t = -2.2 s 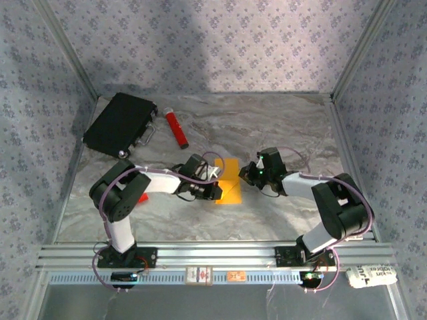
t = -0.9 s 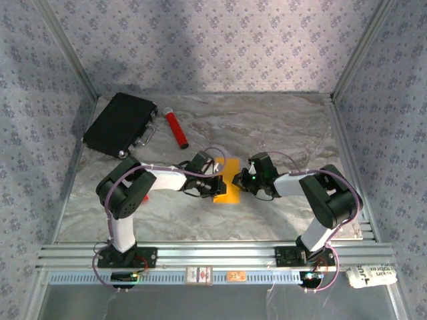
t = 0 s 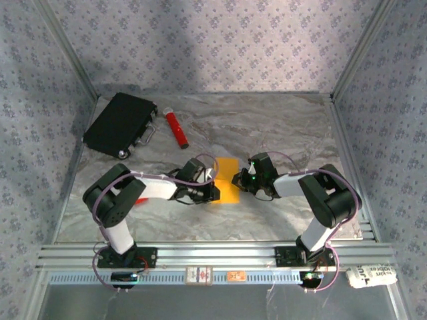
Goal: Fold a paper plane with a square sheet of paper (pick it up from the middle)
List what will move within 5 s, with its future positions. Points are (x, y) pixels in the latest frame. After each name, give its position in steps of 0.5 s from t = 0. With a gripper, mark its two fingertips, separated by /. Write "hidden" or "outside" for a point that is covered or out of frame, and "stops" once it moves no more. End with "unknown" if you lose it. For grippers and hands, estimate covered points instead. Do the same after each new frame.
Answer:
robot's left gripper: (219, 199)/(221, 199) (216, 201)/(217, 201) (221, 185)/(222, 185) (220, 190)/(221, 190) (220, 194)/(220, 194) (220, 194)/(220, 194) (220, 194)/(221, 194) (221, 194)/(221, 194) (221, 194)/(221, 194) (220, 194)/(220, 194) (219, 192)/(222, 190)
robot's right gripper: (232, 182)/(232, 182) (232, 182)/(232, 182) (231, 181)/(231, 181) (233, 179)/(235, 181) (233, 188)/(239, 191) (231, 192)/(238, 196) (228, 192)/(235, 197) (226, 185)/(233, 190) (228, 184)/(233, 188) (229, 181)/(233, 184) (232, 182)/(232, 182)

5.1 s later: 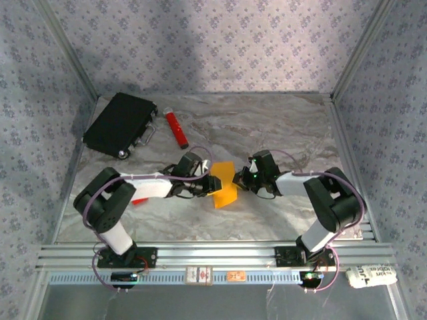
orange sheet of paper: (223, 184) (235, 183) (242, 181) (253, 178) (248, 179) (234, 183) stops
robot's left gripper: (218, 190)/(222, 188) (208, 183)/(214, 181) (181, 184)/(196, 183) (158, 178)/(181, 178) (150, 178)/(171, 173) (155, 179)/(173, 173) (182, 190)/(195, 186) (197, 189)/(208, 185) (211, 188)/(219, 185) (215, 190)/(221, 187) (218, 190)/(222, 187)
robot's right gripper: (233, 181)/(233, 181) (240, 179)/(240, 179) (245, 178)/(245, 178) (259, 174)/(259, 174) (246, 172)/(246, 172) (215, 179)/(224, 177) (242, 186)/(244, 187) stops

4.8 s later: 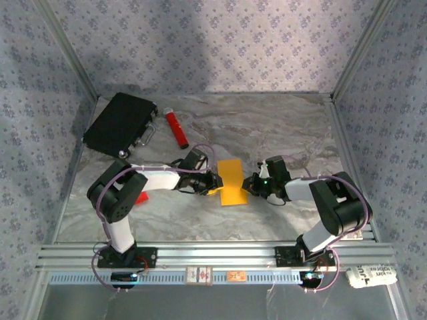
orange sheet of paper: (232, 182) (233, 182) (233, 183) (235, 183) (236, 183) (236, 183) (231, 184) (223, 184) stops
robot's left gripper: (218, 190)/(223, 187) (219, 190)/(223, 187) (221, 189)/(224, 187) (225, 185)/(227, 184) (225, 185)/(227, 184) (225, 186)/(227, 185) (222, 187)/(222, 187) (211, 187)/(211, 187) stops
robot's right gripper: (242, 187)/(242, 187) (242, 188)/(243, 188) (243, 188)/(243, 188) (243, 188)/(243, 189) (244, 189)/(245, 190) (244, 189)/(245, 190) (243, 184)/(247, 188) (225, 191)/(237, 186) (211, 207)/(219, 195) stops

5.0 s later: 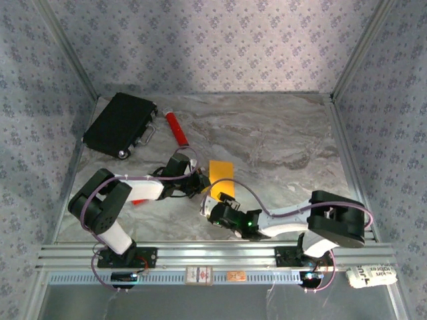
robot's left gripper: (212, 185)/(212, 185) (211, 186)/(211, 186) (211, 186)/(211, 186) (203, 187)/(210, 180) (197, 182)/(201, 179) (209, 171)/(211, 170) (217, 180)/(219, 180) stops
robot's right gripper: (212, 210)/(219, 197) (213, 203)/(216, 198) (214, 201)/(215, 200) (216, 199)/(216, 199) (214, 202)/(214, 202) (211, 206)/(211, 206) (211, 206)/(211, 206) (214, 203)/(214, 203) (224, 198)/(224, 198) stops

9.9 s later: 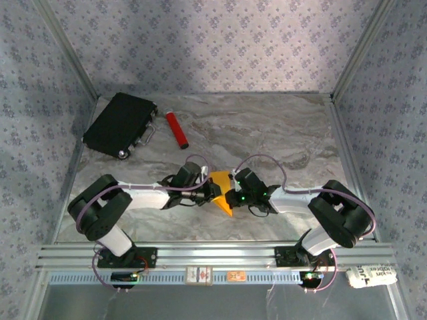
robot's right gripper: (227, 197)/(227, 197) (227, 197)/(227, 197) (226, 198)/(228, 197) (228, 195)/(231, 194) (217, 206)/(218, 206) (219, 209)/(219, 209) (221, 211)/(222, 211) (223, 213)/(224, 213) (228, 217)/(229, 217) (223, 205)/(224, 205) (222, 210)/(223, 210)

